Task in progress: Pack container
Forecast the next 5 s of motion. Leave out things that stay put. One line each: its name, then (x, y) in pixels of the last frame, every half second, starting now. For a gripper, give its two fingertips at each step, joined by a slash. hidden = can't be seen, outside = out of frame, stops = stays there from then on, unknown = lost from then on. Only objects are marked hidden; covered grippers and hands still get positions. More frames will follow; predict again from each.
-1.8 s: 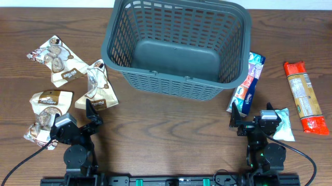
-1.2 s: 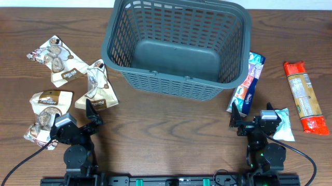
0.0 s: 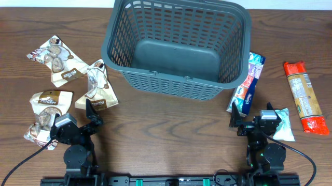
robot's left gripper: (60, 112)/(86, 102) (60, 112)/(86, 102) (60, 112)/(87, 102) (65, 105)/(93, 97) (70, 75)/(100, 71) (66, 79)/(99, 76) (77, 82)/(91, 81) (92, 62)/(93, 62) (123, 51)/(124, 51) (125, 51)/(125, 51) (131, 52)/(131, 52)
robot's right gripper: (236, 104)/(264, 104) (236, 104)/(264, 104) (235, 104)/(263, 104) (239, 105)/(266, 108) (250, 97)/(282, 100) (264, 84)/(269, 84) (263, 82)/(263, 82) (258, 80)/(258, 80) (255, 91)/(255, 91) (249, 96)/(249, 96) (237, 94)/(237, 94)

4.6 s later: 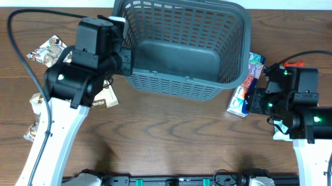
grey plastic basket: (176, 50) (176, 50) (175, 48) (174, 47) (173, 46) (172, 46) (171, 45) (170, 45) stops
robot's left gripper: (126, 51)/(127, 51) (131, 52)/(131, 52) (131, 53)/(131, 53) (130, 58)/(130, 58) (129, 60)/(130, 60) (129, 60)/(130, 60) (129, 60)/(130, 60) (127, 53)/(134, 55) (125, 44)/(137, 48) (118, 40)/(132, 45) (76, 54)/(106, 58)
robot's right gripper: (247, 96)/(247, 96) (237, 93)/(237, 93) (236, 88)/(236, 88) (238, 85)/(238, 85) (239, 82)/(239, 82) (241, 78)/(241, 78) (239, 78)/(239, 78) (239, 77)/(241, 77) (236, 75)/(246, 77) (243, 73)/(260, 78) (272, 58)/(301, 67)

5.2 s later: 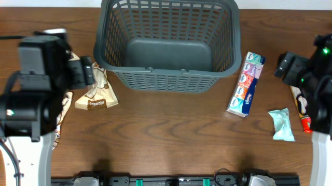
multicolored Kleenex tissue pack: (246, 84) (246, 84) (246, 84) (246, 84) (246, 84) (246, 83) (255, 70) (279, 42) (251, 23) (225, 35) (199, 47)
robot's left gripper: (51, 66)/(85, 62) (64, 80)/(91, 74) (65, 81)/(92, 75) (67, 84)/(94, 80) stops
robot's right gripper: (284, 59)/(316, 70) (275, 70)/(307, 82) (259, 74)/(286, 85) (251, 72)/(275, 83) (238, 74)/(259, 85) (236, 77)/(254, 86) (244, 79)/(247, 80) (277, 37)/(281, 38) (238, 8)/(243, 5) (182, 9)/(184, 5) (165, 49)/(166, 46)

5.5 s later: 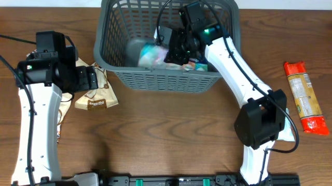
robot's left gripper: (68, 82)/(94, 79) (68, 83)/(94, 79) (68, 82)/(94, 79) (68, 82)/(94, 79) (68, 79)/(94, 76) (71, 76)/(96, 72) (71, 75)/(96, 72) (70, 72)/(96, 69) (70, 71)/(96, 68) stops
robot's right gripper: (166, 59)/(170, 46) (185, 41)/(193, 22) (272, 40)/(301, 29) (283, 63)/(311, 62) (270, 96)/(300, 99) (270, 103)/(302, 107) (266, 100)/(295, 99) (271, 107)/(299, 109) (268, 110)/(290, 113) (269, 108)/(294, 112) (266, 113)/(291, 117)

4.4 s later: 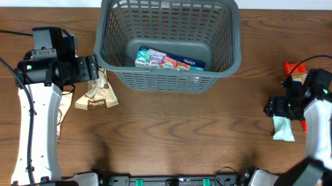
small mint-green packet: (282, 125) (282, 125) (282, 125) (281, 120) (280, 116) (280, 98) (268, 38) (201, 36) (183, 50) (178, 50) (178, 50)
robot's right gripper: (267, 109)/(290, 113) (269, 110)/(294, 114) (274, 115)/(300, 119) (269, 118)/(291, 122) (275, 119)/(280, 120) (283, 93)/(283, 93) (258, 24)/(259, 23) (192, 31)/(193, 31) (176, 55)/(178, 49) (188, 40)/(194, 22) (308, 26)/outside

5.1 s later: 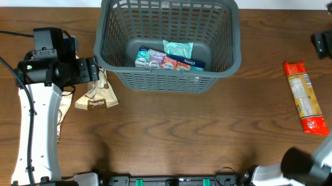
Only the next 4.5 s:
red-ended spaghetti pack: (306, 98) (306, 98) (306, 98) (305, 97) (303, 97) (305, 97) (307, 86) (297, 44) (269, 9) (186, 9)
robot's left gripper: (70, 72)/(96, 68) (70, 72)/(96, 68) (70, 71)/(95, 66) (69, 67)/(95, 62) (69, 67)/(95, 62) (69, 67)/(95, 62) (69, 67)/(95, 62) (69, 67)/(95, 62) (69, 68)/(95, 63) (69, 70)/(95, 65)
robot's right gripper: (316, 37)/outside (308, 70)/outside (296, 81)/(319, 81) (302, 88)/(325, 90) (292, 95)/(314, 98) (297, 95)/(315, 97) (308, 94)/(308, 94) (293, 55)/(294, 55) outside (177, 14)/(177, 13)

